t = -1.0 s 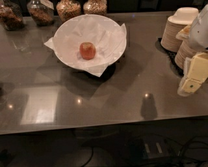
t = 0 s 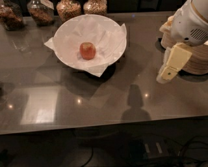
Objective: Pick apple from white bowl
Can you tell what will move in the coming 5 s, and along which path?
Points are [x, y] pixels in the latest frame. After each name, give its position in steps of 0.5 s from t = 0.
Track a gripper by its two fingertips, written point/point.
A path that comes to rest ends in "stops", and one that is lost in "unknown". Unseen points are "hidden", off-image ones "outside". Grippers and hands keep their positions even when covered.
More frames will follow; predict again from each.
robot gripper with yellow fingers: [161, 82]/[158, 79] [133, 66]/[130, 64] [106, 52]/[104, 50] [87, 46]/[85, 43] [87, 48]/[84, 45] [83, 50]/[85, 41] [80, 51]/[86, 37] [79, 55]/[86, 39] [79, 57]/[87, 41] [81, 58]/[88, 42] [82, 60]/[89, 43]

